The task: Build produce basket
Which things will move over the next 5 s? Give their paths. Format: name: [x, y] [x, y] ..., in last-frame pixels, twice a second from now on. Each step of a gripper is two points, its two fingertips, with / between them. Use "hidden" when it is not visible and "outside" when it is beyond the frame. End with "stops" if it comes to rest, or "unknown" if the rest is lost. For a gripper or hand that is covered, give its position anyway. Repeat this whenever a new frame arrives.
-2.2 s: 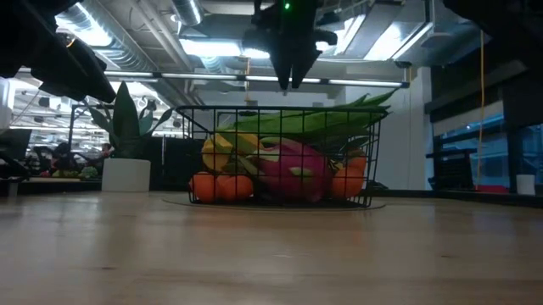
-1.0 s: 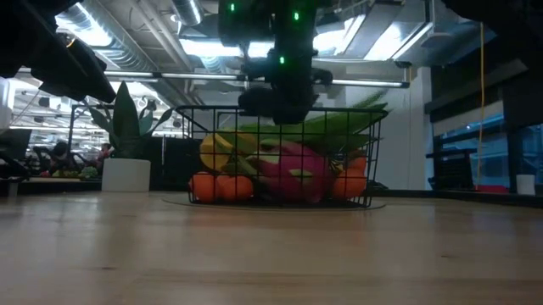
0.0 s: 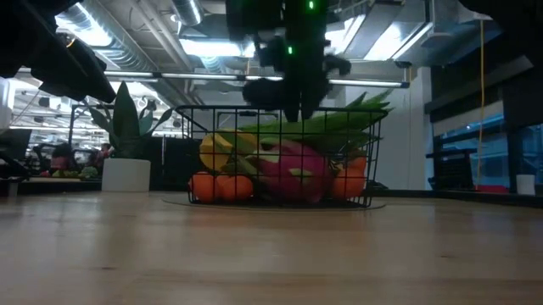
small orange: [204, 186] [198, 186] stops
small orange: [235, 188] [228, 188] stops
robot's left gripper: [111, 89]/[86, 77] [111, 89]/[86, 77] [111, 89]/[86, 77] [111, 89]/[86, 77] [118, 16]/outside outside outside [147, 26]/[141, 16] [142, 51]/[130, 41] [141, 78]/[128, 68] [136, 98]/[122, 91]
robot's right gripper: [288, 127]/[299, 122] [290, 152]/[301, 146] [275, 83]/[286, 81] [287, 52]/[294, 53] [319, 0]/[317, 6] [315, 3]/[314, 8] [307, 10]/[307, 14] [302, 18]/[303, 21] [302, 18]/[304, 21] [303, 16]/[305, 20] [304, 13]/[307, 18]

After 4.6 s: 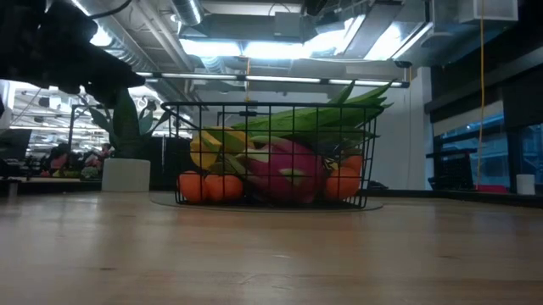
robot's left gripper: [141, 78]/[129, 69] [139, 97]/[126, 92] [139, 93]/[127, 88] [143, 82]/[134, 76] stops
robot's right gripper: [302, 16]/[305, 20] [304, 12]/[308, 17] [304, 11]/[307, 16] [300, 8]/[304, 15] outside/[274, 6] [294, 41]/[292, 39] [309, 3]/[306, 6] [369, 22]/[367, 25] [410, 39]/[407, 43] [428, 46]/[428, 51] [436, 52]/[436, 60]

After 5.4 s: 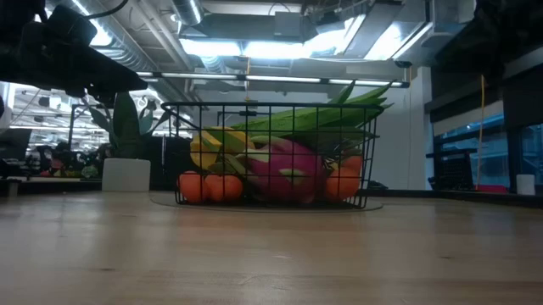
robot's right gripper: [430, 61]/[430, 70] [432, 73]/[433, 81] [427, 74]/[427, 81] [424, 73]/[421, 78] [425, 73]/[421, 76] [432, 67]/[424, 69] [425, 71]/[418, 73] [427, 86]/[418, 87] [429, 76]/[420, 78] stops

